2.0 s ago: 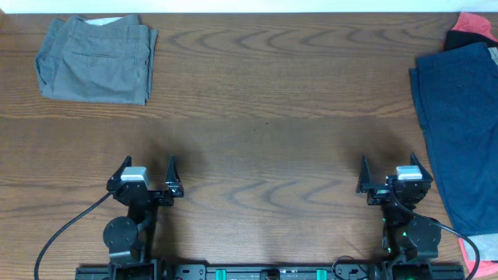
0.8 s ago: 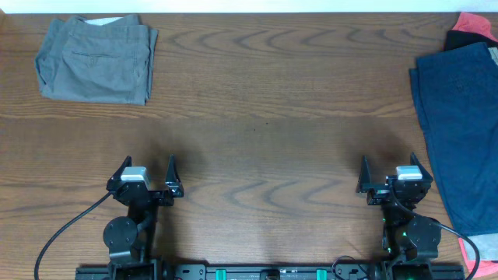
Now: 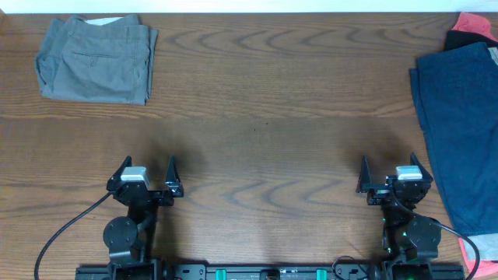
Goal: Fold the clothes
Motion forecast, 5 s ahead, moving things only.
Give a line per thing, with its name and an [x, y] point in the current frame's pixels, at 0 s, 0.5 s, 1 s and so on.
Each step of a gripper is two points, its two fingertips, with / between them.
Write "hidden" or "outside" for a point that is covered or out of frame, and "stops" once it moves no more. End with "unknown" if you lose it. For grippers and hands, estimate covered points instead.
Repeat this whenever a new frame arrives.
robot's right gripper: [363, 157]/[408, 154] [363, 157]/[408, 154] [330, 174]/[356, 161] [333, 191]/[343, 164] [345, 148]/[379, 135] [398, 71]/[450, 75] [412, 71]/[457, 67] [411, 94]/[448, 88] [422, 100]/[442, 97] [435, 98]/[435, 98] [454, 79]/[454, 79]

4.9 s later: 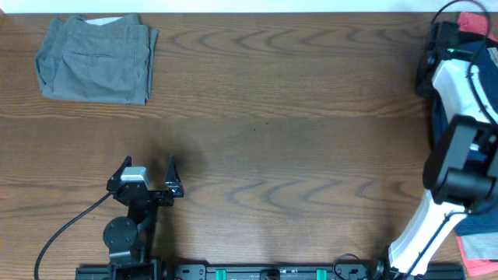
navy blue shorts: [471, 134] [461, 134] [451, 134] [444, 134] [440, 135] [438, 134] [436, 132] stops
light khaki shorts: [479, 152] [472, 146] [464, 142] [459, 142] [454, 144] stops
red garment: [482, 144] [477, 137] [474, 134] stops
robot's right gripper: [447, 86]/[447, 86] [441, 60]/[441, 60] [426, 65]/[426, 65] [399, 86]/[403, 86] [400, 83]/[407, 84] [404, 82]/[406, 82] [384, 83]/[405, 83] [372, 91]/[394, 91] [377, 97]/[380, 97] [381, 95]/[381, 95] [394, 78]/[394, 78]

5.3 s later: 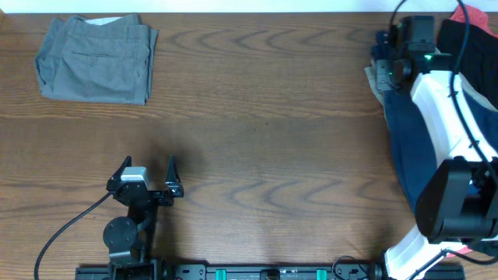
navy blue shorts: [435, 131] [346, 130] [304, 147] [279, 158] stops
light khaki shorts: [451, 142] [451, 142] [451, 142] [451, 142] [451, 142] [451, 142] [451, 143] [454, 143] [460, 145] [465, 149] [467, 150]
red garment: [470, 132] [470, 132] [470, 132] [470, 132] [470, 132] [470, 132] [470, 132] [470, 132] [473, 133] [480, 140] [483, 142]
robot's right gripper: [386, 74]/[386, 74] [277, 95]/[277, 95] [222, 153]/[222, 153] [225, 163]/[249, 143] [319, 89]/[350, 83] [370, 97]/[370, 97] [381, 105]/[381, 105] [396, 103]/[396, 103] [433, 115]/[433, 115] [464, 111]/[464, 111] [414, 97]/[424, 101]

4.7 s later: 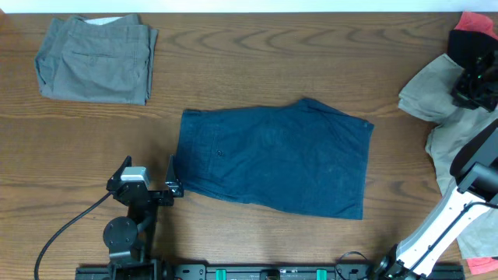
navy blue shorts: [279, 159] [279, 159] [279, 159] [279, 159] [279, 159] [279, 159] [279, 159] [279, 159] [277, 156] [278, 146] [281, 144]
robot's right gripper: [455, 102]/[455, 102] [391, 98]/[407, 102] [394, 112]/[401, 114] [406, 92]/[415, 95] [453, 77]/[481, 90] [415, 65]/[445, 84] [355, 110]/[387, 120] [351, 135]/[384, 141] [360, 133]/[360, 133] [353, 113]/[353, 113] [369, 117]/[369, 117]

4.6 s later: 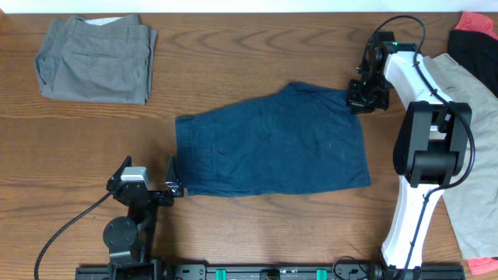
navy blue shorts: [278, 145] [282, 144] [286, 143] [290, 142] [290, 142] [290, 142] [290, 142] [290, 142] [294, 142] [298, 142] [302, 142]
robot's left gripper: [132, 157]/[173, 157] [132, 157]/[173, 157] [132, 157]/[173, 157] [132, 157]/[173, 157] [148, 155]/[185, 159] [181, 161]/[210, 175] [163, 130]/[196, 130] [166, 133]/[197, 125] [181, 151]/[207, 142] [208, 151]/[227, 144] [215, 154]/[215, 154]
robot's right gripper: [355, 113]/[355, 113] [370, 117]/[370, 117] [370, 106]/[405, 118] [445, 73]/[483, 95] [450, 74]/[487, 97] stops

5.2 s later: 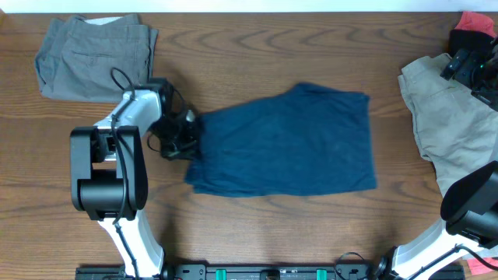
navy blue shorts: [286, 144] [238, 132] [240, 133] [249, 137] [258, 141] [258, 139] [258, 139] [259, 139] [260, 140] [270, 149] [269, 149]
robot's left gripper: [197, 158]/[198, 158] [169, 113]/[170, 113] [219, 115]/[220, 115] [250, 124]/[251, 125] [269, 130]/[275, 132] [274, 137]/[283, 139] [265, 139]/[282, 142] [277, 151]/[284, 153] [287, 164]/[295, 166] [304, 159]/[311, 161] [237, 155]/[245, 155]

